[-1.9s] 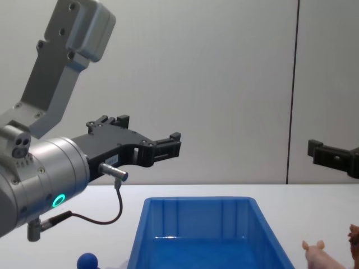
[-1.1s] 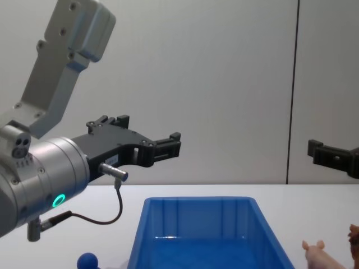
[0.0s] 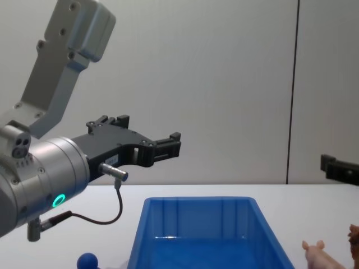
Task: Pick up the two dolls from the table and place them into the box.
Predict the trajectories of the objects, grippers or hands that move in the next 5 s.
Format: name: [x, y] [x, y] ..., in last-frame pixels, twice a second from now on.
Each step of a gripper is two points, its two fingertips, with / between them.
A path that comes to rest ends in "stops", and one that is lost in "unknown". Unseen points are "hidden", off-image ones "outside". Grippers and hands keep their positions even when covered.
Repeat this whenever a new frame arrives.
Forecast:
brown toy lion: [356, 251] [356, 251] [356, 251] [356, 250] [356, 243] [347, 208] [308, 177] [256, 175] hidden hidden hidden
robot's right gripper: [322, 164]/outside [338, 204]/outside [357, 248]/outside outside outside [358, 222]/outside [306, 180]/[320, 177] [244, 187]/[260, 183] [227, 196]/[264, 187] [264, 198]/[312, 187] [304, 217]/[355, 206]

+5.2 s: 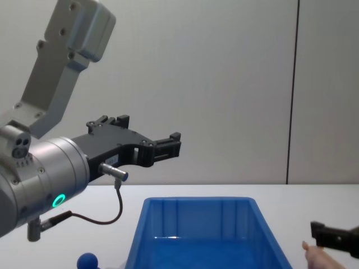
pink toy pig: [324, 261] [324, 261] [323, 261] [303, 245] [282, 230] [260, 222] [228, 242] [203, 259] stops
robot's left gripper: [126, 123]/[174, 140] [126, 123]/[174, 140] [126, 123]/[174, 140] [126, 123]/[174, 140] [126, 123]/[174, 140] [126, 123]/[174, 140] [126, 123]/[174, 140] [126, 123]/[174, 140] [125, 124]/[173, 142] [106, 145]/[154, 161] [80, 181]/[129, 194]
robot's right gripper: [312, 230]/outside [314, 264]/outside outside [318, 260]/[336, 255] [293, 201]/[311, 195] [250, 182]/[276, 175] [243, 184]/[289, 174] [275, 187]/[324, 179] [292, 191]/[342, 183] [297, 192]/[348, 185] [299, 192]/[350, 185]

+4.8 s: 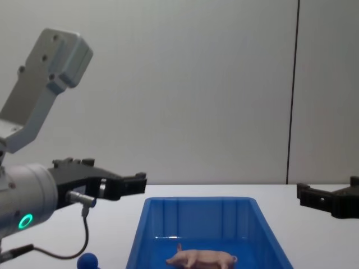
brown toy lion: [206, 267] [206, 267] [206, 267] [206, 267] [206, 267] [206, 267] [206, 267] [206, 267] [212, 267] [216, 267] [216, 267]
pink toy pig: [203, 259] [203, 259] [203, 259] [203, 259] [203, 259] [203, 259] [203, 259] [203, 259] [207, 258] [211, 258] [211, 258]
blue toy duck: [88, 265] [88, 265] [88, 265] [88, 265] [88, 265] [90, 260] [100, 238] [118, 190] [154, 226] [177, 260] [177, 260]
robot's left gripper: [91, 165]/[139, 180] [70, 195]/[119, 208] [64, 214]/[114, 226] [66, 234]/[115, 246] [75, 249]/[107, 257] [83, 256]/[96, 259] [91, 223]/[100, 225] [114, 172]/[119, 173] [148, 139]/[163, 142] [179, 121]/[215, 129] unknown

